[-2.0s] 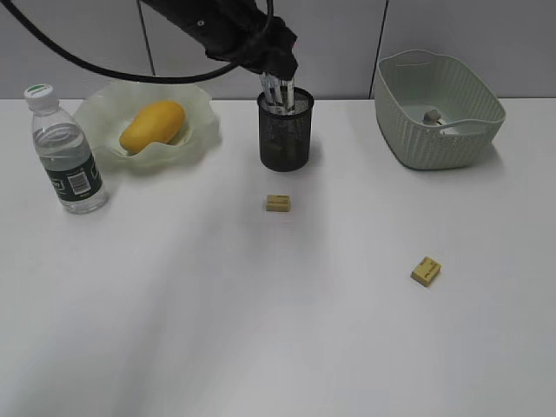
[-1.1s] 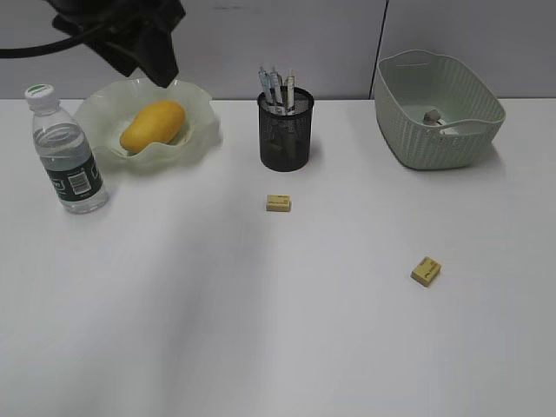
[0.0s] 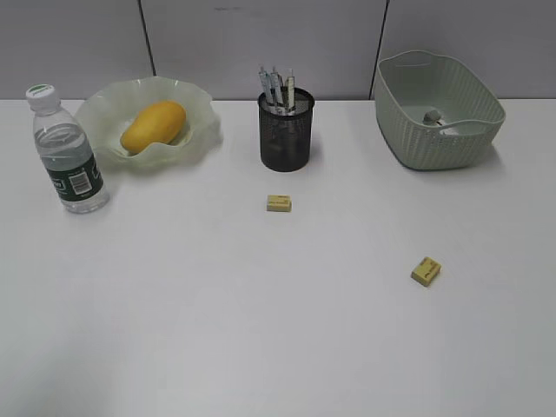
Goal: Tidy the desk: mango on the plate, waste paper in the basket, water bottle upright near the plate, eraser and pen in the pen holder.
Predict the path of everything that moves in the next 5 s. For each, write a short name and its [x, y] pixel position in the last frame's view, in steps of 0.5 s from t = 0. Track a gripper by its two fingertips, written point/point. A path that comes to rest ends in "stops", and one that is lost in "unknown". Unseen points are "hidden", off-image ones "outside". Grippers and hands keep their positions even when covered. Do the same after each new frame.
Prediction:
yellow eraser: [426, 271] [426, 271] [426, 271] [426, 271] [426, 271] [426, 271] [426, 271] [426, 271] [426, 271] [414, 242] [371, 137]
robot's right gripper: outside outside outside [551, 319]/outside [422, 257]/[469, 252] [417, 261]/[461, 273] [410, 252]/[447, 272] [414, 259]/[443, 276] [418, 259]/[442, 272] [417, 266]/[439, 278] [391, 237]/[408, 245]

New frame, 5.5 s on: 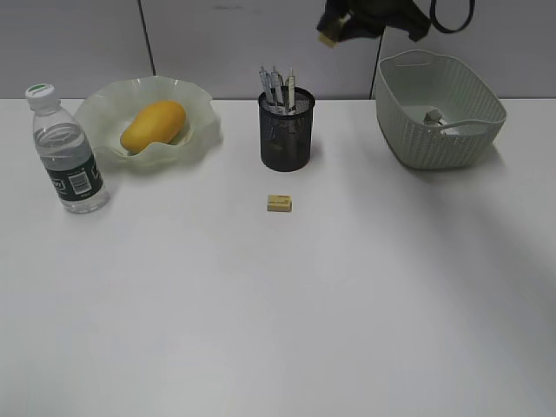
yellow eraser: [329, 36] [300, 73] hidden hidden hidden hidden hidden hidden hidden hidden hidden
robot's left gripper: outside outside outside outside outside outside outside outside outside outside [138, 151]/[165, 155]
robot's right gripper: [322, 24]/[337, 34] [290, 59]/[304, 68] [274, 81]/[294, 93] [270, 61]/[304, 75] [301, 109]/[339, 111] [334, 4]/[379, 5] [497, 40]/[553, 30] outside outside outside outside

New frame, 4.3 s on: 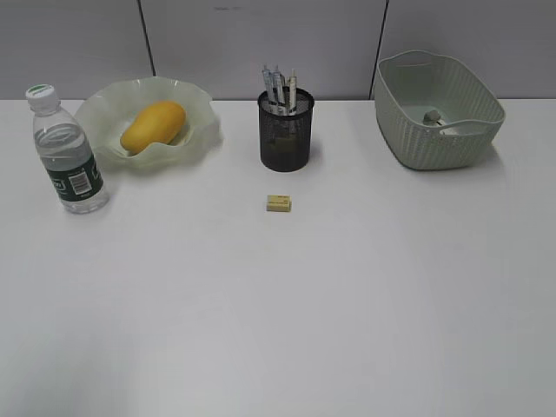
yellow eraser: [278, 203] [278, 203] [278, 203] [278, 203] [278, 203] [278, 203] [278, 203] [278, 203] [278, 167] [278, 117] [280, 74]
robot's left gripper: outside [78, 139]/[107, 147] [173, 164]/[198, 168] [247, 186]/[271, 190] [268, 185]/[291, 187] [266, 181]/[308, 184] [260, 189]/[299, 194] [259, 195]/[296, 200] [261, 199]/[281, 202] [260, 164]/[280, 167] [279, 55]/[301, 57]

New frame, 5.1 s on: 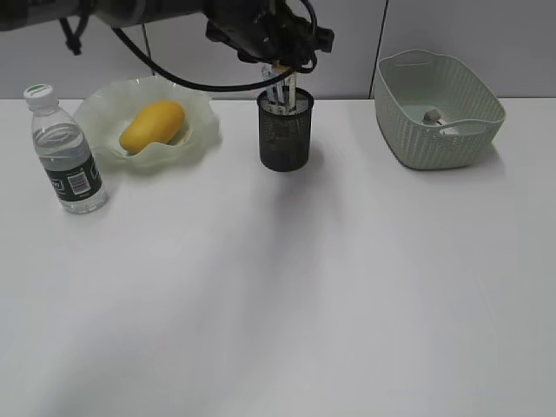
yellow eraser: [281, 67] [281, 83] hidden hidden hidden hidden hidden hidden hidden hidden hidden
robot's left gripper: [275, 58]/[297, 59] [276, 72]/[296, 72] [269, 72]/[304, 73] [249, 75]/[286, 75] [237, 99]/[269, 103] [216, 24]/[256, 23] [5, 119]/[47, 130] outside outside outside outside

